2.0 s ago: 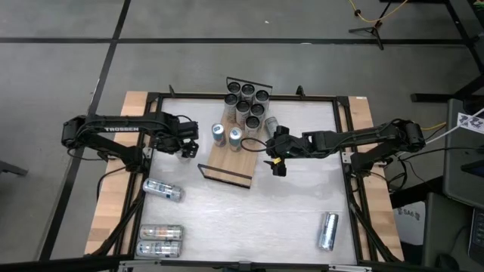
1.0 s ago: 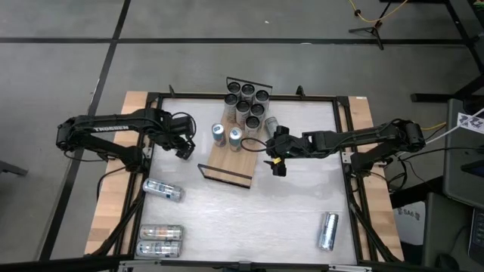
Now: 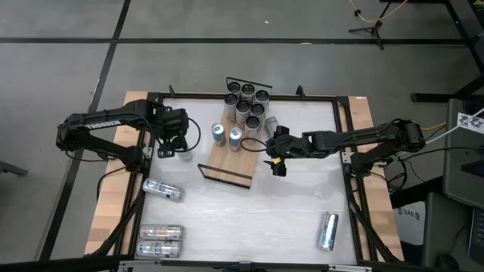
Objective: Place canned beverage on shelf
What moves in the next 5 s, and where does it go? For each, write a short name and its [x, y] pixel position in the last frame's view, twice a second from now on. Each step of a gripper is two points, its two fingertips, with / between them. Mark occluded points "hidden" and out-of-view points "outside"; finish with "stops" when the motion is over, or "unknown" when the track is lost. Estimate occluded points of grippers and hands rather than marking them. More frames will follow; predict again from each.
robot's left gripper: [173, 130]/[174, 145] [174, 135]/[174, 150] [177, 136]/[175, 150] [180, 136]/[178, 150] [180, 136]/[179, 150] [181, 137]/[179, 151] [182, 138]/[180, 152] [182, 139]/[181, 153] stops

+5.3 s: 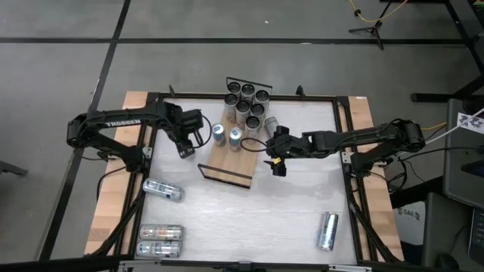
silver can with blue band: [188, 141] [191, 135] [195, 130] stops
robot's left gripper: [183, 136]/[188, 146] [189, 124]/[195, 133] [190, 117]/[196, 126] [190, 116]/[198, 126] [192, 113]/[200, 124] [182, 106]/[189, 118] [172, 105]/[180, 117] [168, 109]/[176, 126] [180, 116]/[184, 134] [185, 116]/[190, 133] [188, 119]/[194, 135]

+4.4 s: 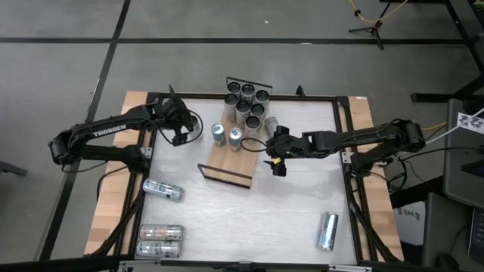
silver can with blue band: [194, 128] [196, 128] [197, 128] [197, 128] [197, 126] [201, 115] [211, 108] [222, 115] [226, 118] [227, 122] [229, 123]
robot's left gripper: [185, 116]/[189, 133] [187, 117]/[193, 133] [189, 119]/[196, 134] [192, 116]/[201, 130] [193, 117]/[199, 127] [197, 106]/[202, 115] [206, 95]/[211, 104] [221, 105]/[226, 114] [223, 108]/[227, 117] [225, 111]/[229, 120] [227, 110]/[232, 121]

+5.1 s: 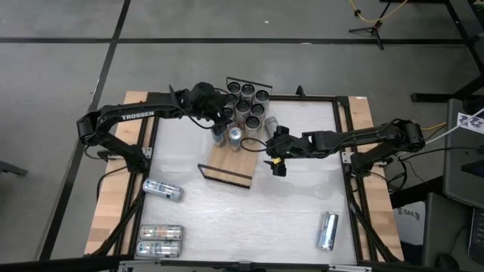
robot's left gripper: [227, 110]/[232, 121] [231, 106]/[236, 117] [222, 95]/[229, 107] [207, 101]/[215, 112] [215, 107]/[223, 117] [220, 108]/[227, 118] [220, 108]/[227, 119] [224, 112]/[230, 122] [217, 108]/[224, 119] [191, 131]/[198, 142] [202, 141]/[209, 151]

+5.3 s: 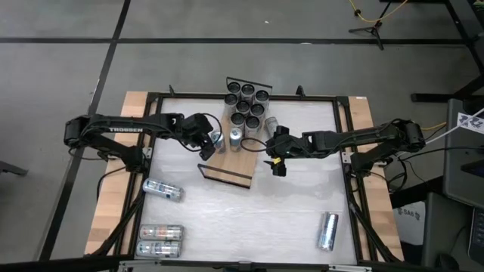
robot's left gripper: [209, 140]/[215, 149] [214, 139]/[220, 149] [217, 133]/[224, 142] [219, 133]/[226, 142] [210, 135]/[217, 144] [205, 130]/[210, 140] stops
robot's right gripper: [264, 161]/[266, 143] [264, 160]/[266, 143] [264, 160]/[266, 143] [264, 160]/[266, 143] [265, 160]/[267, 143] [276, 146]/[282, 129] [281, 129]/[293, 117] [276, 138]/[287, 127] [285, 144]/[297, 132] [281, 150]/[292, 141] [276, 141]/[288, 135]

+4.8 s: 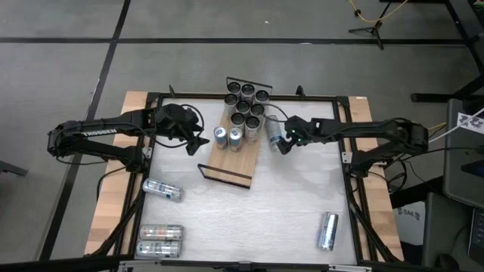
silver can with blue band: [274, 133] [274, 133] [274, 133] [275, 132] [276, 132] [279, 130] [283, 128] [280, 134] [274, 139] [267, 145] [262, 147]
robot's left gripper: [204, 130]/[209, 141] [204, 130]/[209, 141] [204, 130]/[209, 141] [204, 130]/[209, 141] [204, 130]/[209, 141] [204, 130]/[209, 141] [207, 129]/[211, 139] [219, 120]/[220, 135] [220, 106]/[221, 125] [227, 110]/[226, 134] [241, 127]/[236, 149]
robot's right gripper: [279, 145]/[291, 137] [273, 139]/[285, 133] [271, 141]/[283, 135] [273, 143]/[285, 137] [277, 143]/[286, 139] [281, 143]/[290, 138] [286, 142]/[293, 137] [287, 152]/[287, 149] [282, 153]/[280, 151] [276, 156]/[273, 154] [272, 163]/[268, 158]

